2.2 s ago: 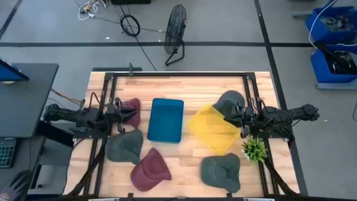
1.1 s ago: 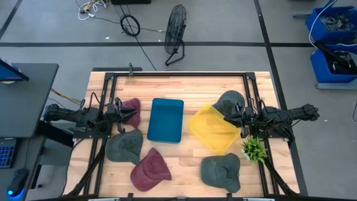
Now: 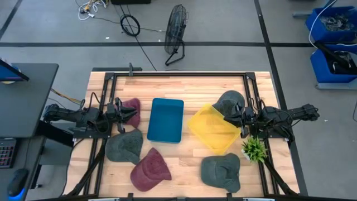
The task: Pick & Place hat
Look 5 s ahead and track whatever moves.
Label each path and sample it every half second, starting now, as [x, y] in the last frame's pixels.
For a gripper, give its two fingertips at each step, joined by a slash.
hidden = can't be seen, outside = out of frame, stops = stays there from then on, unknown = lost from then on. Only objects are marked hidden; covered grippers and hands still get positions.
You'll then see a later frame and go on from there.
robot's left gripper: [137, 110]/[137, 112] [137, 110]/[137, 112] [136, 110]/[137, 112] [137, 110]/[137, 112] [136, 109]/[137, 112] [136, 109]/[136, 111] [131, 103]/[132, 106] [125, 91]/[126, 93] [128, 100]/[132, 103] [127, 113]/[132, 113] [125, 115]/[129, 115]
robot's right gripper: [224, 119]/[224, 119] [224, 119]/[224, 119] [224, 119]/[224, 119] [224, 119]/[224, 119] [224, 119]/[224, 119] [224, 119]/[224, 119] [226, 106]/[226, 106] [228, 101]/[229, 100] [230, 97]/[231, 94] [226, 101]/[228, 98] [226, 101]/[228, 98]

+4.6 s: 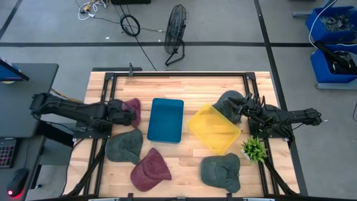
maroon cap: [126, 113] [128, 112] [136, 111] [148, 110] [164, 114] [169, 123] [166, 119] stops
robot's left gripper: [126, 114]/[131, 114] [126, 116]/[128, 116] [138, 112]/[138, 112] [147, 103]/[147, 103] [160, 110]/[160, 110] [167, 121]/[167, 121] [163, 118]/[163, 119] [167, 113]/[167, 119] [165, 112]/[166, 117] [168, 114]/[168, 114] [172, 116]/[172, 116]

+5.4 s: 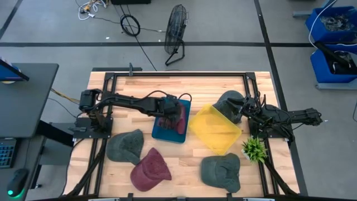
maroon cap: [150, 171] [150, 171] [150, 171] [150, 171] [150, 171] [151, 171] [151, 173] [150, 159] [156, 136] [167, 120] [167, 120]
robot's left gripper: [174, 111]/[173, 115] [161, 117]/[161, 122] [145, 147]/[148, 150] [145, 166]/[148, 168] [144, 163]/[147, 164] [144, 163]/[148, 164] [147, 164]/[147, 164] [148, 161]/[148, 161] [168, 122]/[167, 123] [173, 116]/[173, 116] [175, 126]/[174, 126]

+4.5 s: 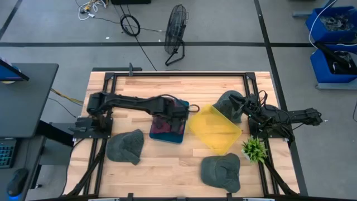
dark grey cap: [230, 107] [230, 107] [230, 107] [230, 107] [230, 107] [230, 107] [229, 106] [226, 106] [220, 107] [214, 111] [211, 119]
robot's left gripper: [174, 117]/[173, 117] [175, 126]/[174, 126] [172, 123]/[171, 128] [170, 115]/[169, 121] [158, 102]/[160, 108] [160, 106]/[162, 111] stops
robot's right gripper: [229, 96]/[230, 95] [229, 96]/[230, 95] [229, 96]/[230, 95] [228, 98]/[229, 96] [226, 95]/[228, 92] [227, 101]/[229, 99] [229, 102]/[231, 100] [228, 100]/[228, 100] [226, 93]/[226, 93] [216, 119]/[216, 119] [211, 128]/[210, 128]

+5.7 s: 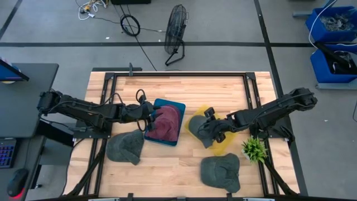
dark grey cap: [205, 130] [206, 130] [206, 131] [206, 131] [206, 131] [205, 126] [205, 126] [205, 126] [205, 126] [205, 126] [204, 122]
dark grey cap: [221, 172] [221, 172] [221, 172] [221, 172] [221, 172] [217, 168] [213, 171] [210, 161] [207, 143] [204, 124] [204, 117]
yellow tray: [211, 130] [211, 130] [210, 131] [210, 131] [210, 131] [209, 126] [209, 126] [209, 126] [209, 126] [209, 126] [208, 123]
robot's right gripper: [204, 126]/[203, 124] [203, 124]/[201, 118] [204, 138]/[203, 132] [213, 165]/[211, 159] [228, 181]/[224, 176] [221, 173]/[217, 169] [217, 177]/[216, 177] [211, 177]/[211, 177] [204, 143]/[204, 143] [208, 119]/[208, 119] [206, 112]/[206, 112]

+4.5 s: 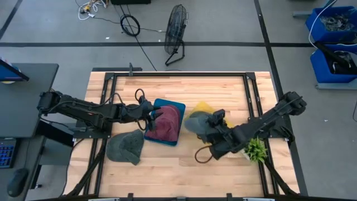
dark grey cap: [204, 124] [204, 117] [205, 113] [204, 116] [202, 117] [202, 117] [200, 118] stops
robot's right gripper: [208, 119]/[208, 119] [206, 112]/[206, 112] [209, 103]/[209, 103] [203, 112]/[203, 112] [203, 115]/[203, 115] [202, 115]/[202, 111] [204, 114]/[201, 111] [196, 118]/[194, 116] [194, 114]/[194, 114] [198, 112]/[197, 111] [196, 112]/[193, 109]

